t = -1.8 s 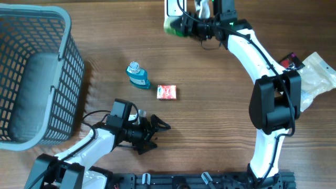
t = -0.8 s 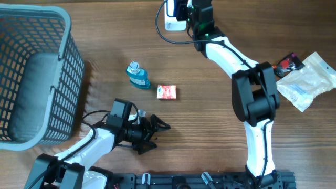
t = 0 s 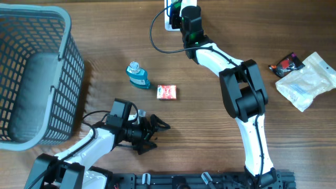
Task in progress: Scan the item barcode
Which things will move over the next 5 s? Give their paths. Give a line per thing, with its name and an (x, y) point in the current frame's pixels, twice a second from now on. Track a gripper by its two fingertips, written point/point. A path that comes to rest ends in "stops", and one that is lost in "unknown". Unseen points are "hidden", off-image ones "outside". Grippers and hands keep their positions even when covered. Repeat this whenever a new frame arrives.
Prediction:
green-lidded jar: (177, 5) hidden hidden (261, 78) hidden hidden hidden (293, 71) stops
black and red packet: (287, 65) (287, 65) hidden hidden hidden hidden (293, 58) stops
robot's left gripper: (156, 146)/(169, 129) (156, 146)/(168, 129) (155, 146)/(168, 129) (155, 146)/(168, 129) (155, 147)/(168, 130) (155, 146)/(168, 130) (150, 148)/(166, 132) (117, 72)/(147, 66) (81, 61)/(115, 53) (65, 61)/(100, 50) (63, 64)/(98, 53)
robot's right gripper: (172, 5)/(188, 4) outside (244, 42)/(259, 52) (259, 67)/(270, 81) (287, 64)/(300, 82) (281, 40)/(299, 61) (211, 42)/(238, 53) (204, 56)/(233, 62) (162, 88)/(186, 84) (151, 88)/(174, 84) (156, 90)/(180, 88)

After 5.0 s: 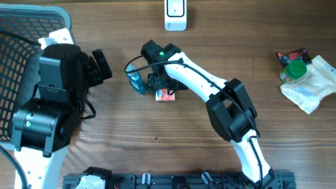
small red and white pack: (165, 94) (170, 96) (175, 97) (180, 99) (180, 76) (179, 52) (175, 20) hidden hidden hidden (170, 7)
robot's right gripper: (156, 90)/(180, 88) (159, 93)/(179, 94) (161, 94)/(178, 94) (172, 96)/(188, 99) (175, 78)/(188, 88) (174, 61)/(182, 75) (169, 11)/(179, 16) outside outside (166, 9)/(188, 3) (165, 13)/(186, 4)

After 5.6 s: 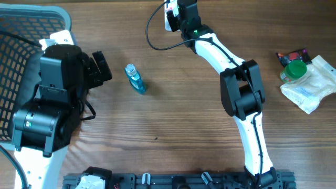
small red and white pack: (170, 9) (170, 17) (154, 41) hidden hidden hidden hidden hidden (304, 78) hidden hidden
robot's left gripper: (63, 66)/(98, 56) (63, 66)/(98, 56) (63, 66)/(98, 56) (63, 66)/(98, 56) (63, 66)/(98, 56) (63, 66)/(98, 56) (63, 66)/(98, 56) (63, 66)/(98, 56) (63, 66)/(98, 56) (63, 65)/(98, 55) (90, 66)/(123, 71)
robot's right gripper: (171, 11)/(179, 7) (182, 14)/(182, 13) (174, 36)/(198, 32) (137, 40)/(161, 40) (140, 41)/(159, 46) (153, 45)/(159, 47) (254, 19)/(263, 24) (320, 73)/(323, 80) outside (234, 31)/(255, 56) (234, 33)/(254, 59)

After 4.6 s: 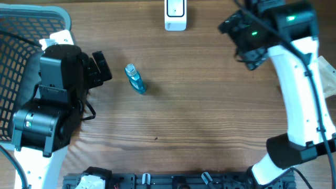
blue mouthwash bottle: (135, 79) (135, 79) (135, 79) (135, 79) (135, 79) (135, 79) (135, 79) (136, 80) (137, 81) (142, 80) (165, 71)
robot's left gripper: (63, 65)/(98, 55) (96, 68)/(127, 75) (105, 59)/(132, 72) (114, 51)/(136, 66) (119, 53)/(138, 68) (123, 66)/(139, 80) (125, 69)/(139, 81) (125, 70)/(136, 82) (125, 71)/(135, 82) (134, 74)/(146, 83) (154, 67)/(169, 69)
robot's right gripper: (222, 33)/(242, 59) (236, 33)/(257, 59) (238, 33)/(260, 57) (236, 38)/(258, 60) (234, 42)/(256, 63) (234, 40)/(255, 61) (234, 39)/(255, 60) stops

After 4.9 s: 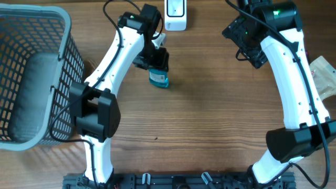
blue mouthwash bottle: (158, 74) (195, 61) (195, 61) (195, 61) (195, 61) (195, 61) (195, 61) (194, 63) (195, 62) (196, 55) (196, 54)
robot's left gripper: (151, 68)/(166, 70) (157, 72)/(179, 72) (131, 52)/(157, 49) (128, 40)/(154, 38) (125, 32)/(151, 28) (107, 40)/(133, 31) stops
robot's right gripper: (233, 37)/(255, 58) (233, 37)/(255, 58) (223, 32)/(252, 38) (199, 61)/(223, 59) (195, 60)/(218, 53) (177, 49)/(198, 38) (172, 47)/(188, 38) (175, 49)/(184, 44) (181, 47)/(187, 44) (193, 32)/(200, 30) (195, 40)/(202, 38)

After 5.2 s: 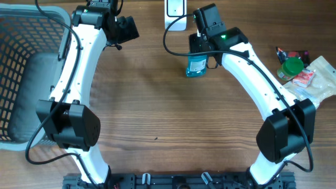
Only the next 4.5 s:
robot's left gripper: (107, 42)/(132, 34) (107, 42)/(132, 34) (104, 42)/(129, 33) (106, 46)/(132, 38) (109, 45)/(135, 39) (108, 45)/(135, 39) (108, 46)/(135, 40) (108, 47)/(135, 41) stops
robot's right gripper: (196, 43)/(203, 42) (192, 46)/(208, 45) (197, 46)/(224, 53) (198, 44)/(224, 55) (187, 54)/(212, 60) (186, 56)/(209, 60) (187, 57)/(207, 59) stops

